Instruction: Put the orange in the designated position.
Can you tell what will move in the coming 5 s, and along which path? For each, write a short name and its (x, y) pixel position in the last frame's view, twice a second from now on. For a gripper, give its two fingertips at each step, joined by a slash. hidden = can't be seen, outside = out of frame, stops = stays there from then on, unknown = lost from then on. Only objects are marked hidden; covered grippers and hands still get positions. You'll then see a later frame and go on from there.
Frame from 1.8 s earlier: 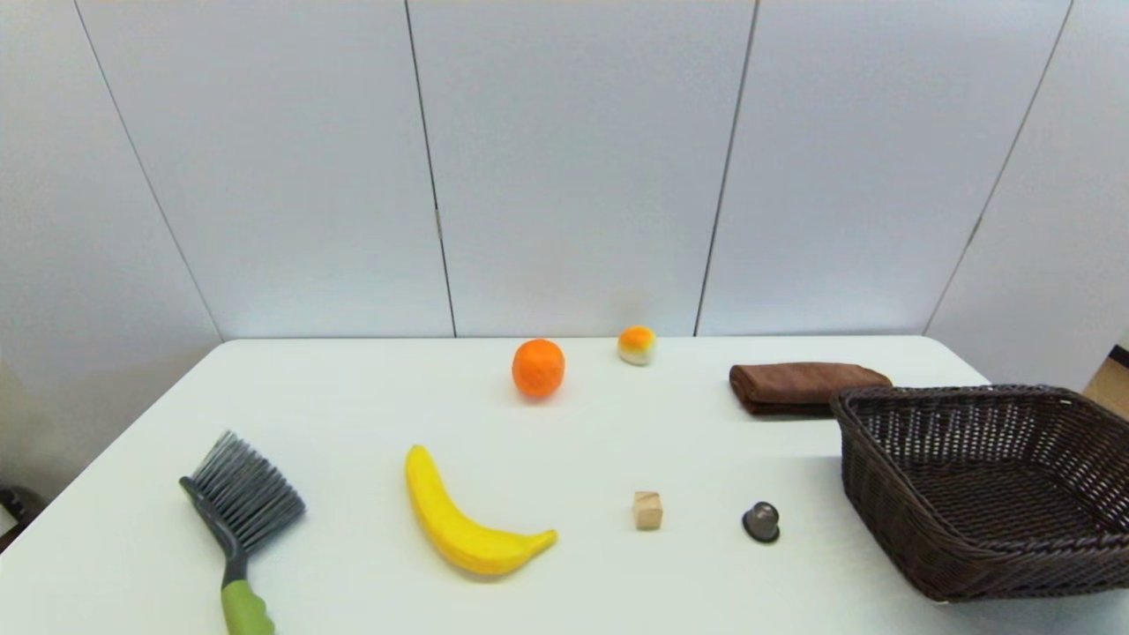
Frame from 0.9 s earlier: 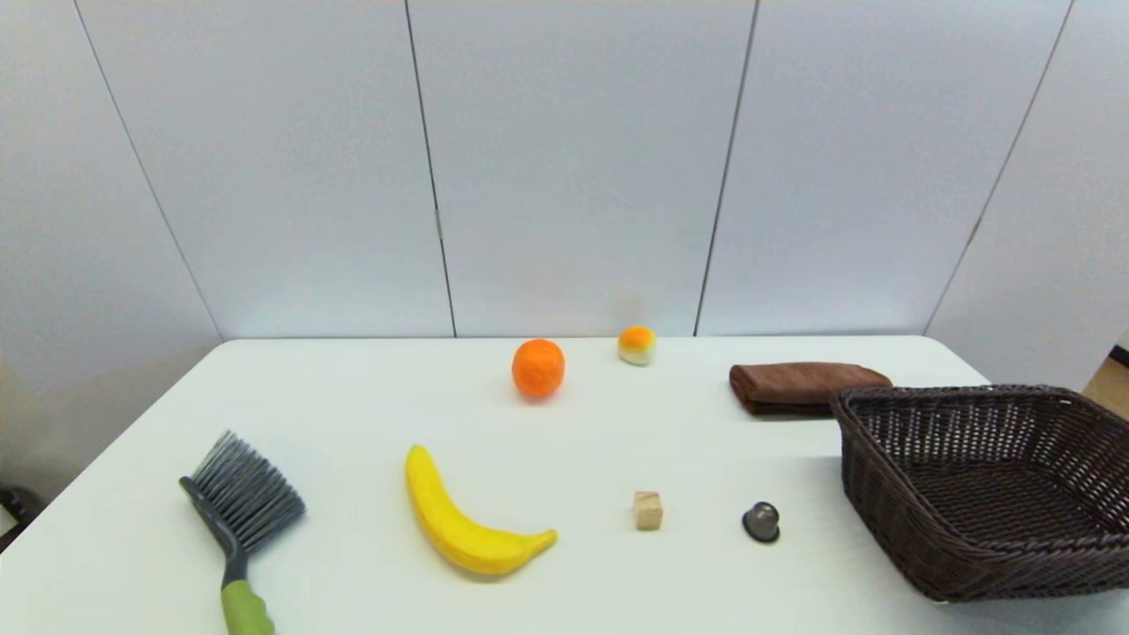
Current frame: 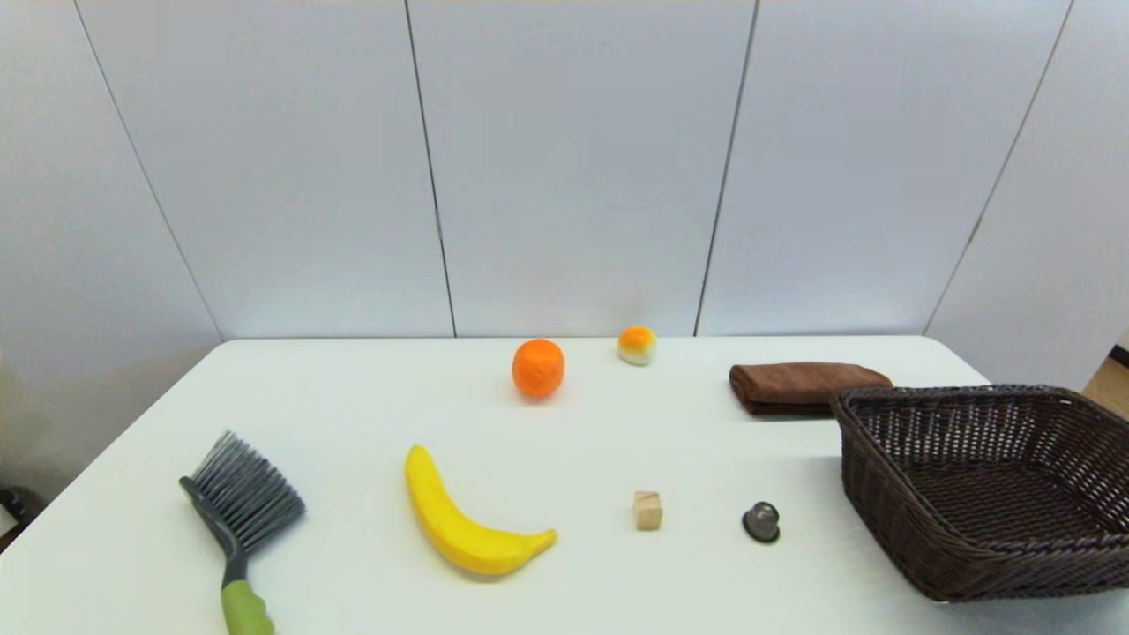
black robot gripper: outside outside (81, 600)/(0, 564) (168, 383)/(46, 339) (389, 277)/(313, 267) (552, 286)/(498, 277) (563, 355)/(519, 337) (563, 367)/(520, 348) (564, 370)/(521, 350) (567, 376)/(524, 354) (570, 381)/(527, 358)

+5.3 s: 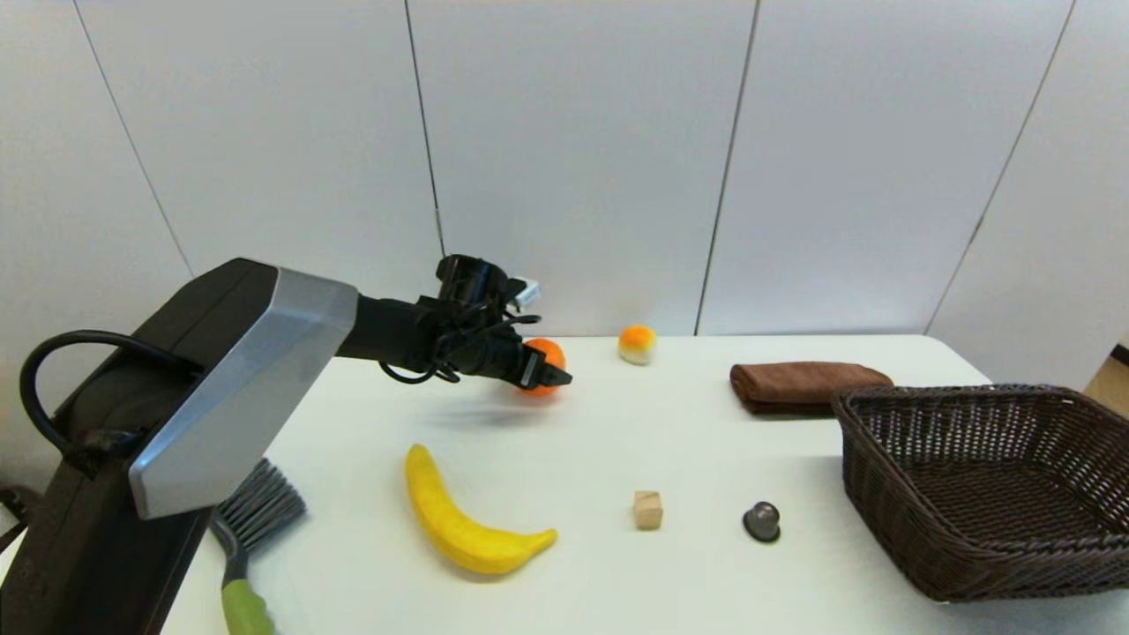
orange: (538, 367) (537, 366) (536, 365) (538, 331) (548, 308) (583, 344) (620, 439) (647, 506) (659, 545) (669, 561) (672, 564)
black robot gripper: (571, 379)/(531, 356) (569, 376)/(533, 357) (567, 374)/(534, 358) (570, 341)/(536, 327) (584, 320)/(545, 307) (627, 360)/(580, 341) (672, 471)/(620, 434) (701, 547)/(648, 501) (712, 588)/(662, 541) (720, 601)/(672, 557) (722, 603)/(674, 559)

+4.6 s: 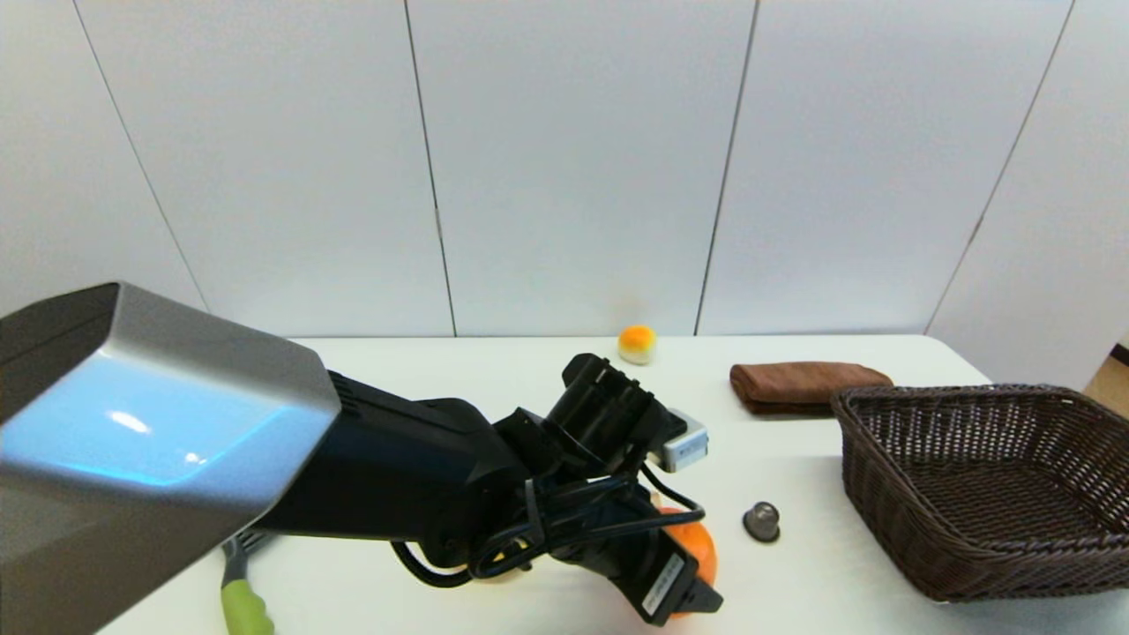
black robot gripper: (722, 601)/(674, 557) (722, 603)/(674, 559) (722, 605)/(674, 561) (722, 605)/(674, 561) (724, 601)/(676, 557) (729, 604)/(675, 553) (743, 590)/(674, 527) (739, 491)/(656, 436) (626, 301)/(541, 285) (370, 195)/(289, 200) (164, 187)/(85, 192)

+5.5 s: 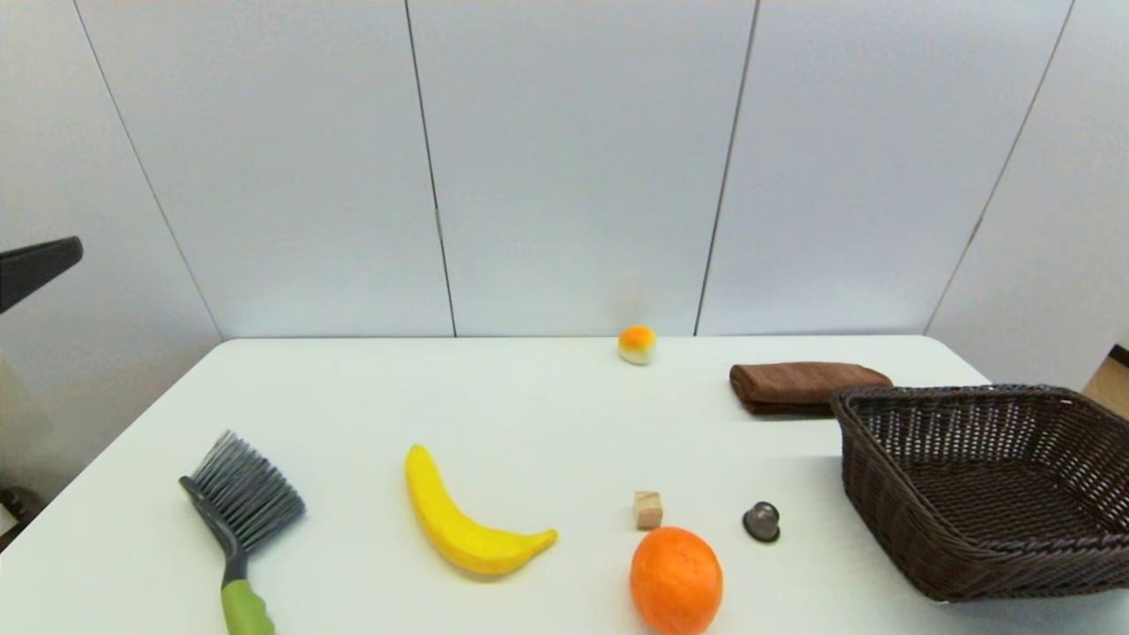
black robot gripper: (79, 249)/(0, 238) (60, 359)/(0, 335) (40, 469)/(0, 432) (44, 570)/(0, 534) outside outside outside outside outside outside outside

